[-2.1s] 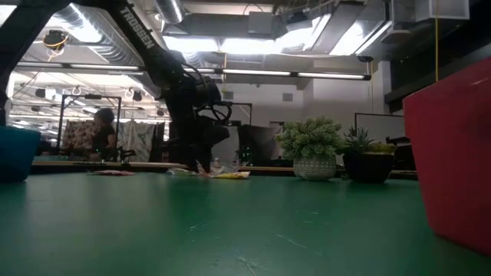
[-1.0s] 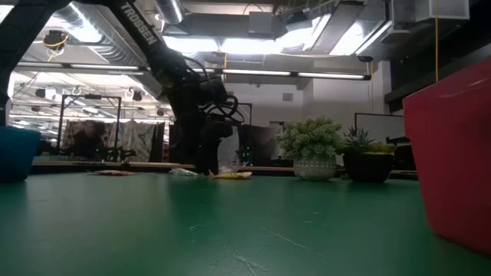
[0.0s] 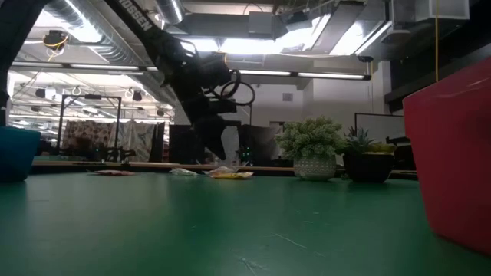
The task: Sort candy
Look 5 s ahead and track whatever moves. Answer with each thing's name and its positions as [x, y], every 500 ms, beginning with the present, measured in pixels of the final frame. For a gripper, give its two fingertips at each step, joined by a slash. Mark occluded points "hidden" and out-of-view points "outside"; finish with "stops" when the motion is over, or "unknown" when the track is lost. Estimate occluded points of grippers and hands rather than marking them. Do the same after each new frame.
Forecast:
orange candy packet: [217, 172] [217, 172] [216, 174] [218, 168] [222, 160] hidden hidden hidden hidden hidden hidden
robot's left gripper: [223, 153]/[225, 156] [224, 160]/[224, 165] [223, 171]/[223, 175] [225, 171]/[226, 173] [236, 133]/[237, 132] [170, 34]/[165, 20] outside outside outside outside [48, 36]/outside
robot's right gripper: outside outside outside outside outside outside outside outside outside outside [260, 4]/[263, 16]

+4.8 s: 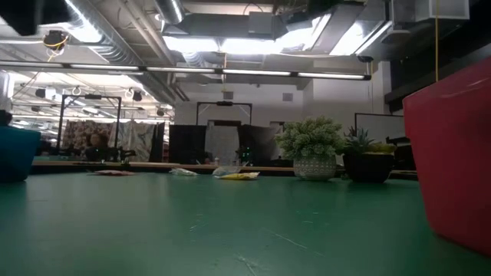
yellow candy packet: [239, 176] [239, 176] [239, 176] [239, 176] [237, 176] [239, 176] [245, 125] hidden hidden hidden hidden
robot's left gripper: [22, 29]/outside [52, 37]/outside [51, 30]/outside [49, 29]/outside [49, 28]/outside [49, 28]/outside [52, 28]/outside [54, 28]/outside [39, 4]/outside [58, 3]/outside [60, 3]/outside
robot's right gripper: outside [232, 41]/[239, 45] [231, 127]/[240, 125] [235, 163]/[243, 160] [233, 173]/[240, 171] [235, 173]/[236, 172] [239, 121]/[239, 121] outside outside outside outside

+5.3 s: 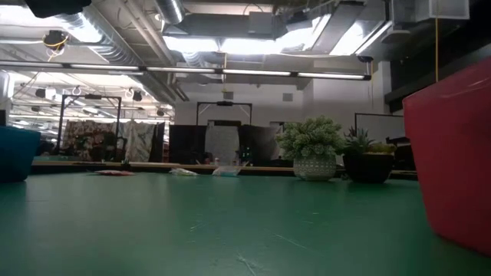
red candy packet: [113, 173] [113, 173] [113, 173] [113, 173] [113, 173] [113, 173] [114, 173] [116, 172] [119, 172] [123, 168] [143, 151]
robot's left gripper: [73, 6]/outside [74, 7]/outside [100, 19]/outside [163, 85]/[167, 71] [128, 117]/[133, 120] [121, 152]/[133, 155] [117, 171]/[130, 174] [112, 176]/[124, 177] [116, 177]/[118, 177] [132, 170]/[132, 170] [148, 140]/[148, 140]

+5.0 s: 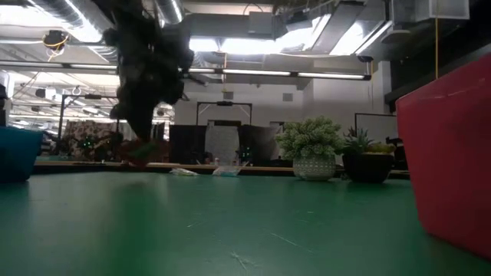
robot's left gripper: [148, 140]/[148, 140] [65, 41]/[65, 41] outside outside outside outside outside outside [171, 75]/[174, 63] [194, 101]/[193, 104] [186, 124]/[186, 128]

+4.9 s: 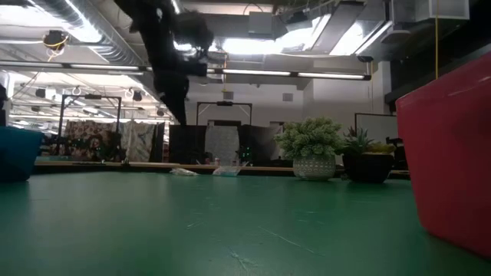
white and green candy packet: [183, 172] [183, 172] [183, 172] [183, 172] [183, 172] [187, 169] [204, 157] [213, 116] [41, 32] hidden hidden
robot's left gripper: [186, 119]/[186, 122] [191, 147]/[187, 152] [189, 165]/[186, 170] [190, 172]/[187, 175] [184, 176]/[181, 177] [185, 176]/[184, 177] [209, 158]/[209, 158] [223, 111]/[223, 111] outside outside outside

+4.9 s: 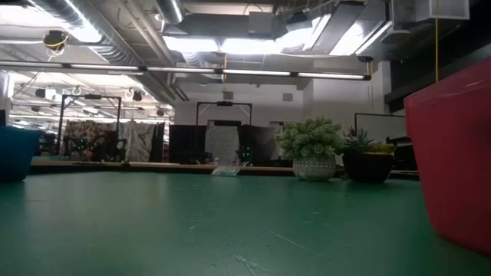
clear bag of blue candy: [226, 171] [226, 171] [226, 171] [226, 171] [226, 171] [226, 171] [226, 171] [225, 171] [229, 170] [239, 167] [252, 161]
robot's left gripper: outside outside [179, 97]/[165, 93] [246, 111]/[245, 117] [243, 124]/[248, 126] [235, 153]/[240, 154] [233, 164]/[239, 164] [233, 171]/[237, 172] [237, 172]/[238, 172] [245, 172]/[245, 172] [273, 154]/[273, 154]

